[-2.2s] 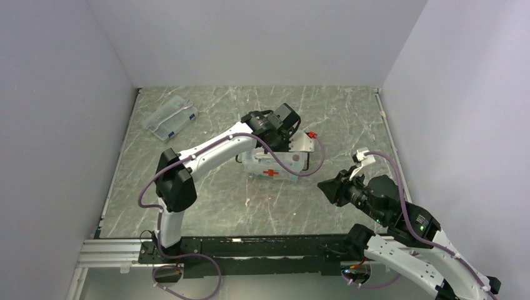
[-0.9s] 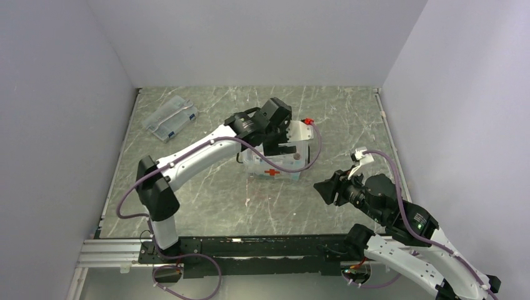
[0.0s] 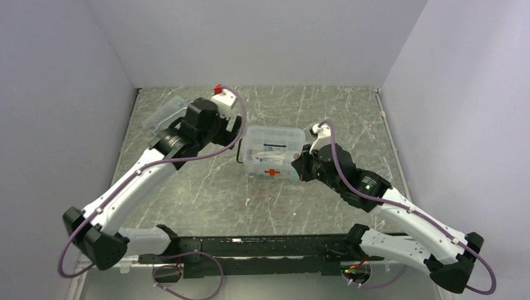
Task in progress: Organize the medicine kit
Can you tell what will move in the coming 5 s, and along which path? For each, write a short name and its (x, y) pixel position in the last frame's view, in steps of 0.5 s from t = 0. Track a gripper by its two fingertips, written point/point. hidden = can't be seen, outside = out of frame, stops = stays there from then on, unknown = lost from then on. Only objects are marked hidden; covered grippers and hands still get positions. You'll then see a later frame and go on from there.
robot's left gripper: (211, 121)/(235, 133) (189, 141)/(215, 146) (192, 149)/(217, 153) (194, 149)/(218, 154) (202, 148)/(224, 154) (209, 143)/(230, 150) (209, 143)/(231, 150) (210, 145)/(231, 152) stops
robot's right gripper: (293, 162)/(293, 162) (284, 154)/(284, 154) (282, 151)/(282, 151) (281, 145)/(281, 145) (282, 137)/(282, 137) (281, 136)/(281, 136) (278, 127)/(278, 127) (272, 123)/(272, 123) (271, 132)/(271, 132) (276, 140)/(276, 140) (277, 147)/(277, 147)

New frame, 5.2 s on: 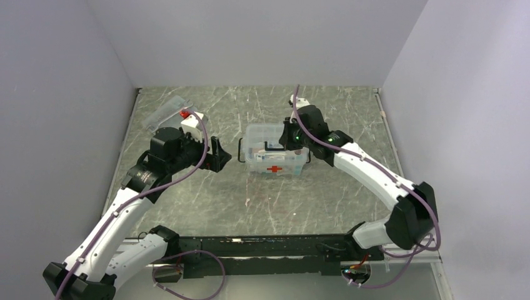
robot's left gripper: (210, 148)/(230, 155) (213, 144)/(233, 150) (204, 146)/(223, 143) (202, 151)/(219, 145) (207, 153)/(222, 147) (210, 154)/(225, 146) (217, 154)/(227, 147) (233, 155)/(233, 154) (241, 155)/(241, 155) (240, 150)/(240, 150) (241, 144)/(241, 144)
robot's right gripper: (281, 141)/(281, 141) (274, 135)/(284, 132) (263, 136)/(272, 128) (257, 143)/(262, 135) (256, 142)/(258, 137) (254, 141)/(255, 140) stops

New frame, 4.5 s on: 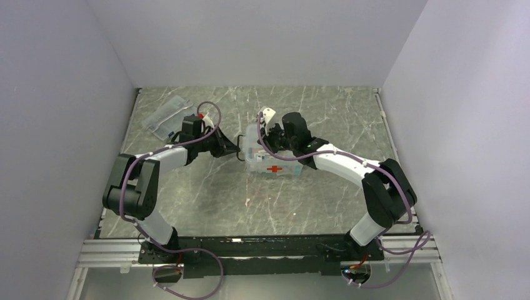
robot's left gripper: (240, 149)/(240, 149) (241, 144)/(241, 144) (242, 144)/(242, 144) (248, 142)/(248, 142) (249, 139)/(249, 139) (263, 130)/(266, 130) (284, 140)/(292, 141) (299, 144)/(304, 145) (303, 145)/(306, 145) stops
robot's right gripper: (258, 142)/(258, 142) (258, 142)/(258, 142) (260, 144)/(260, 144) (260, 144)/(260, 144) (263, 145)/(263, 145) (282, 139)/(282, 139) (311, 142)/(311, 142) (325, 152)/(325, 152) (324, 153)/(324, 153) (317, 155)/(317, 155) (310, 152)/(310, 152)

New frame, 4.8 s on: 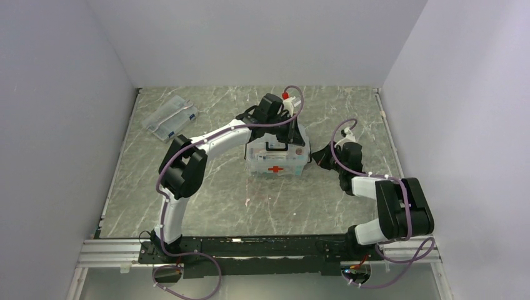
robot's left gripper: (304, 145)/(304, 145) (304, 145)/(304, 145) (304, 144)/(304, 144) (304, 144)/(304, 144) (305, 144)/(305, 144) (304, 144)/(304, 144) (304, 145)/(304, 145) (304, 145)/(304, 145) (303, 147)/(303, 147) (290, 145)/(291, 145) (286, 141)/(292, 142)
robot's right gripper: (312, 154)/(312, 154) (310, 152)/(310, 152) (310, 151)/(310, 151) (309, 148)/(309, 148) (312, 145)/(312, 145) (309, 148)/(309, 148) (309, 148)/(309, 148) (306, 144)/(306, 144) (303, 140)/(303, 140) (305, 140)/(306, 140) (306, 144)/(310, 145)

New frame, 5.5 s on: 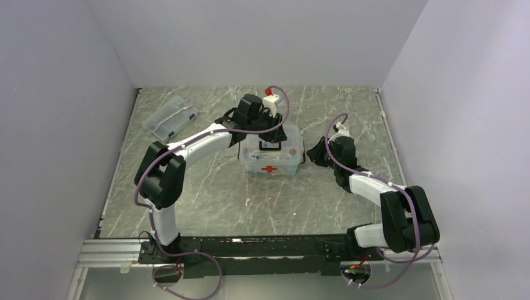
robot's left gripper: (281, 136)/(286, 139) (285, 137)/(290, 141) (289, 141)/(293, 145) (291, 145)/(295, 149) stops
robot's right gripper: (308, 152)/(311, 153) (307, 155)/(310, 156) (307, 154)/(310, 154) (304, 153)/(306, 154) (304, 154)/(305, 155) (303, 156)/(303, 156) (299, 156)/(299, 156) (300, 151)/(300, 151) (304, 149)/(304, 149) stops

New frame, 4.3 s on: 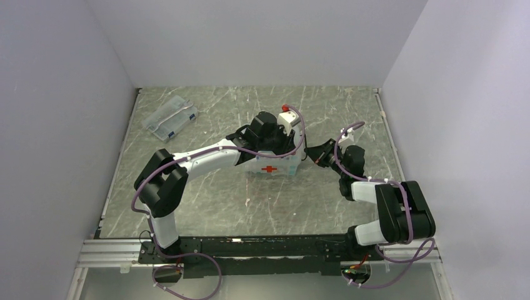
robot's right gripper: (305, 149)/(305, 149) (304, 147)/(304, 147) (304, 145)/(304, 145) (302, 148)/(302, 148) (302, 148)/(302, 148) (303, 144)/(303, 144) (303, 144)/(303, 144) (304, 142)/(304, 142) (302, 141)/(302, 141) (299, 142)/(299, 142) (293, 139)/(293, 139)

